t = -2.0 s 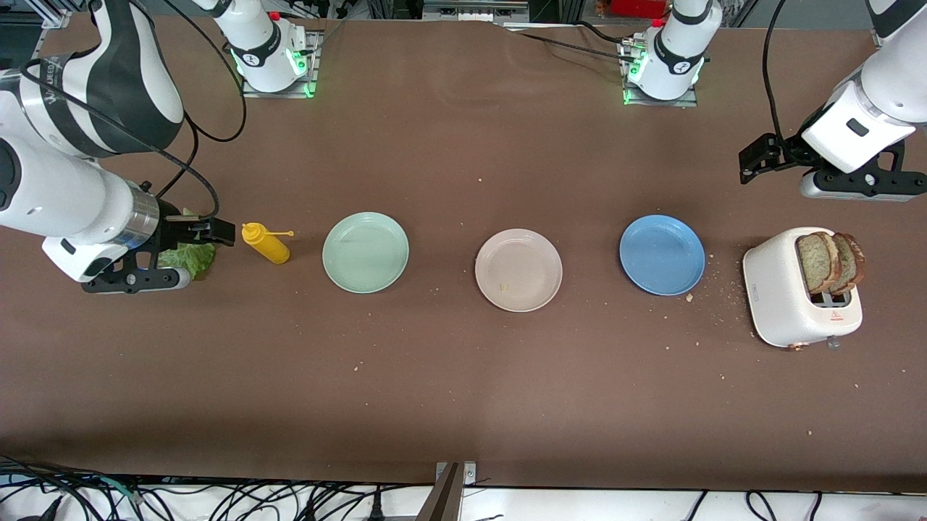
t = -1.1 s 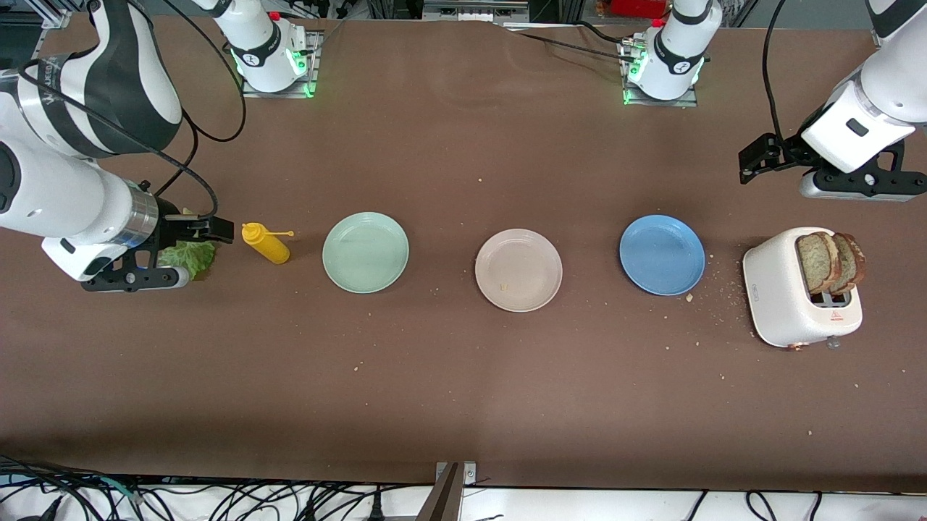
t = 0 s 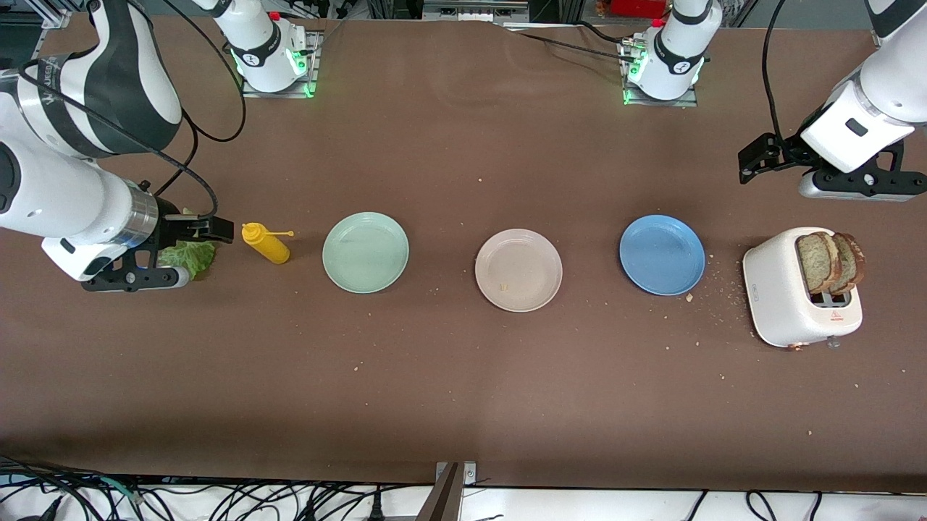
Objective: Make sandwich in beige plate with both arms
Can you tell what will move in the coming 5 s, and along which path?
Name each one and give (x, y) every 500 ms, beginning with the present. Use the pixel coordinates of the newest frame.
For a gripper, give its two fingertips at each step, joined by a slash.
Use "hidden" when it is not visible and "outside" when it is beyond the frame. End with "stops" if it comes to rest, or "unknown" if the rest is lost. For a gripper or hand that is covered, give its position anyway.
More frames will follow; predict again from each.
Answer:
robot's left gripper: (743, 178)/(801, 181) (737, 177)/(795, 181) (738, 177)/(796, 181) (741, 177)/(799, 181) (741, 178)/(799, 181) (742, 178)/(800, 181) (742, 178)/(800, 181) (772, 192)/(827, 190) (806, 219)/(858, 211) (812, 246)/(864, 241) (800, 260)/(849, 257)
robot's right gripper: (176, 241)/(227, 238) (176, 241)/(227, 238) (174, 240)/(226, 238) (172, 240)/(224, 237) (172, 239)/(224, 237) (169, 238)/(221, 236) (163, 251)/(216, 249) (145, 254)/(197, 256) stops

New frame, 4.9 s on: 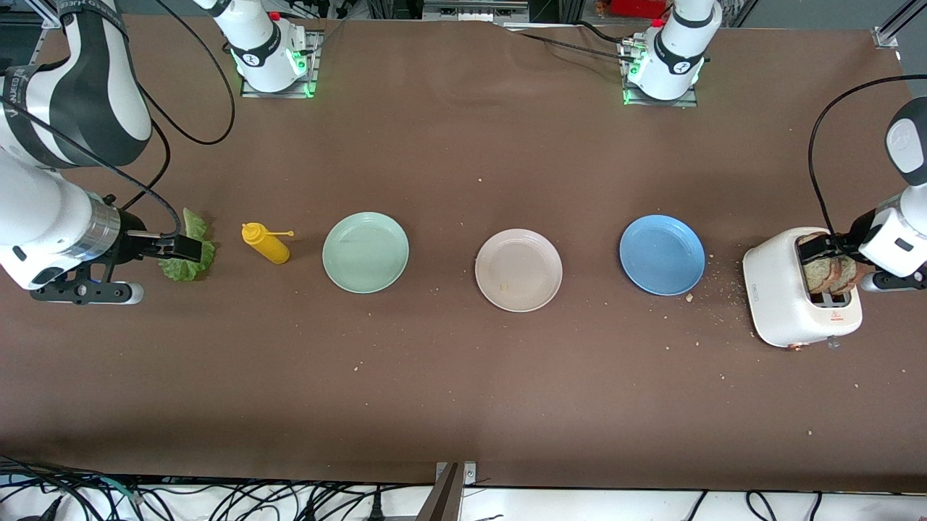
slice of bread: (818, 262) (818, 262) (817, 263) (820, 259) (811, 245) (760, 241) (671, 249) (618, 268) (572, 277) (537, 273) (527, 273)
robot's left gripper: (802, 260)/(851, 256) (788, 264)/(828, 261) (809, 258)/(817, 257) (822, 245)/(828, 245) (839, 221)/(845, 220) (772, 231)/(778, 231) (677, 244)/(680, 244) (624, 264)/(626, 265) (586, 275)/(587, 277) (542, 268)/(543, 269) (538, 268)/(544, 272)
robot's right gripper: (144, 255)/(196, 257) (144, 255)/(196, 257) (144, 255)/(196, 257) (148, 255)/(199, 257) (148, 254)/(199, 257) (148, 254)/(199, 257) (148, 254)/(199, 257) (156, 250)/(206, 252) (157, 245)/(207, 248) (156, 245)/(206, 245) (161, 253)/(206, 230)

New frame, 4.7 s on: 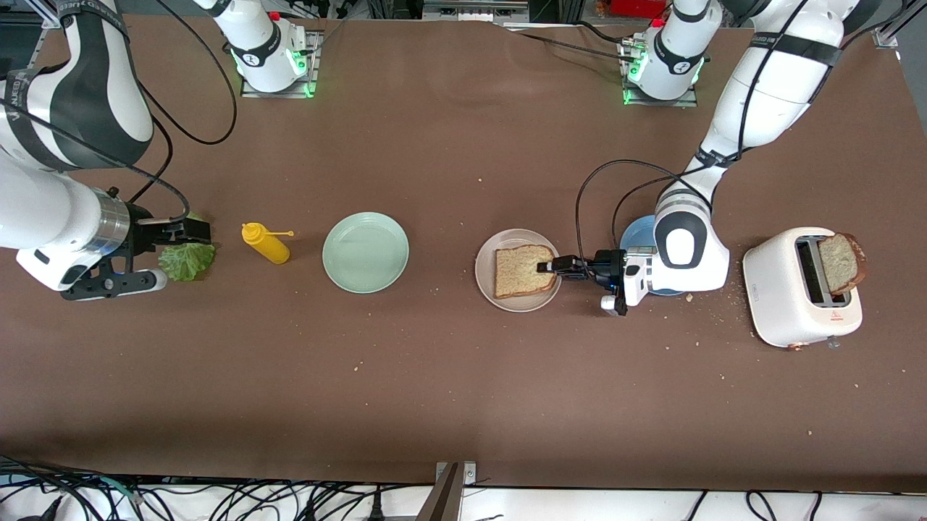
yellow mustard bottle: (267, 243) (267, 243) (267, 243) (267, 243) (267, 243) (269, 243) (271, 242) (273, 240) (285, 242) (307, 250) (351, 256)
robot's left gripper: (537, 268)/(539, 269) (544, 276)/(555, 282) (542, 271)/(558, 279) (547, 261)/(568, 269) (577, 251)/(611, 263) (641, 230)/(685, 245) (702, 211)/(756, 223) (721, 204)/(777, 212) (716, 183)/(772, 190) stops
robot's right gripper: (155, 247)/(206, 239) (177, 254)/(214, 223) (197, 261)/(211, 221) (215, 253)/(218, 212) (236, 250)/(232, 211) (255, 247)/(248, 210) (266, 250)/(258, 213) (277, 255)/(268, 219) (286, 250)/(282, 233) (309, 254)/(308, 249) (344, 262)/(344, 257)

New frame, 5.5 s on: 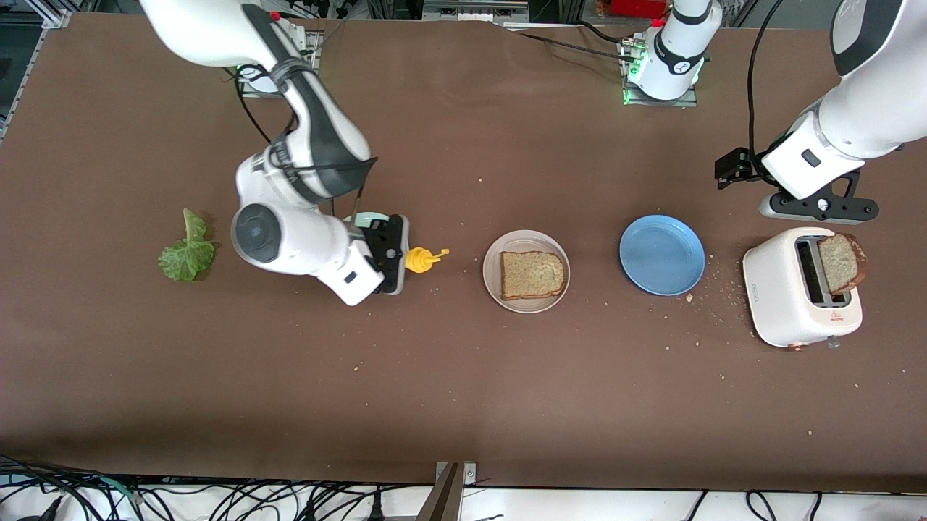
yellow mustard bottle: (411, 259) (431, 256) (456, 249) (460, 256) (461, 263) (451, 271) (403, 272) (336, 264) (276, 256) (275, 243) (273, 230)
robot's right gripper: (396, 263)/(397, 259) (429, 257)/(430, 253) (451, 253)/(452, 250) (458, 260)/(457, 258) (458, 267)/(457, 264) (455, 272)/(455, 270) (400, 289)/(402, 285) (312, 286)/(313, 281) (279, 255)/(278, 250) (274, 236)/(273, 232) (275, 228)/(273, 224)

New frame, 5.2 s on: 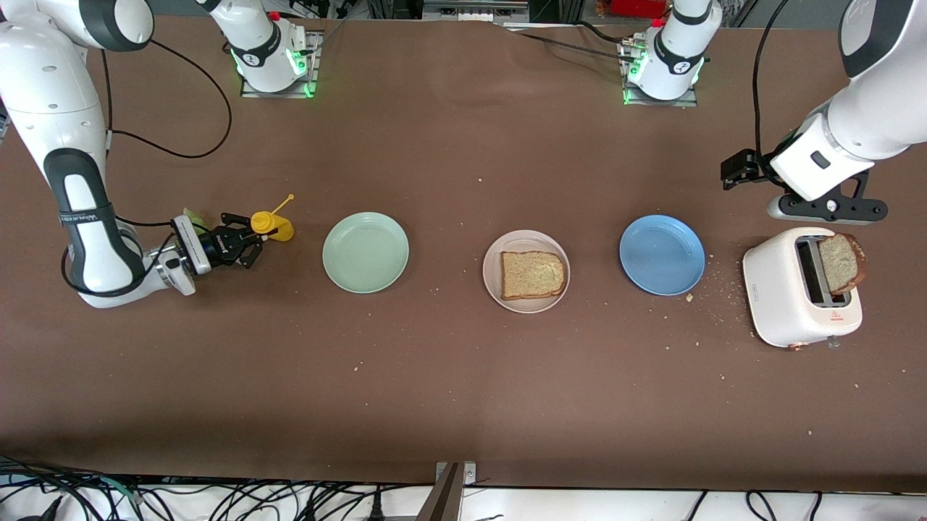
green lettuce leaf: (188, 250) (188, 250) (188, 250) (188, 250) (188, 250) (188, 250) (188, 250) (188, 250) (188, 250) (189, 250) (227, 245)
robot's right gripper: (277, 227)/(276, 224) (281, 233)/(274, 219) (273, 249)/(259, 216) (213, 256)/(206, 220) (104, 233)/(123, 197) (107, 238)/(153, 215) (157, 249)/(198, 236) (165, 243)/(203, 234) (176, 243)/(204, 237) (191, 239)/(193, 238) (178, 241)/(180, 240)

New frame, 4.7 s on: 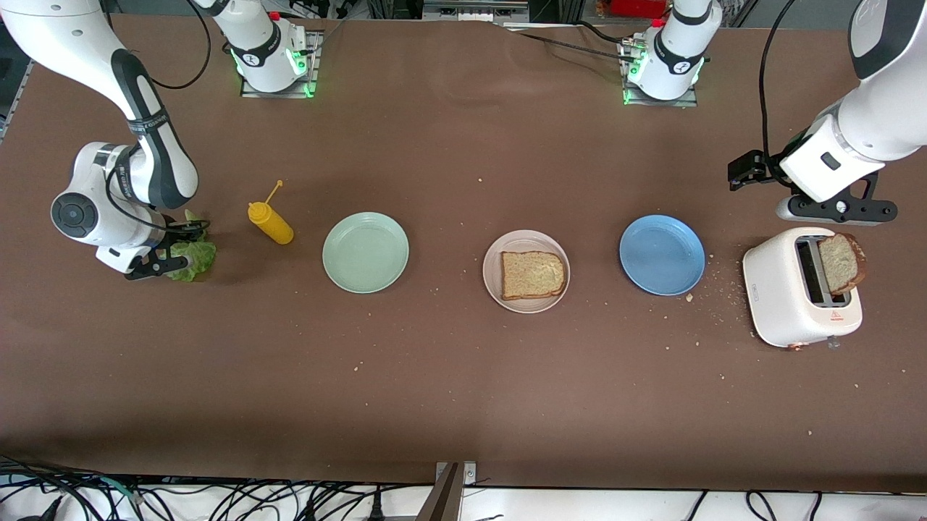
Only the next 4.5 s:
green lettuce leaf: (190, 250) (253, 241) (316, 232) (379, 223) (477, 244) (534, 246) (533, 263) (532, 272) (538, 278) (541, 281)
robot's left gripper: (734, 184)/(790, 188) (734, 183)/(790, 187) (735, 183)/(791, 187) (737, 183)/(793, 187) (737, 183)/(793, 187) (737, 183)/(793, 187) (738, 183)/(794, 187) (814, 197)/(870, 197) (864, 250)/(918, 251) (847, 269)/(897, 269)
robot's right gripper: (189, 239)/(191, 238) (168, 237)/(170, 237) (199, 214)/(201, 214) (363, 194)/(365, 192) (489, 224)/(490, 222) (521, 233)/(522, 232) (521, 252)/(522, 250) (521, 259)/(521, 258) (518, 263)/(521, 259) (505, 280)/(521, 254)

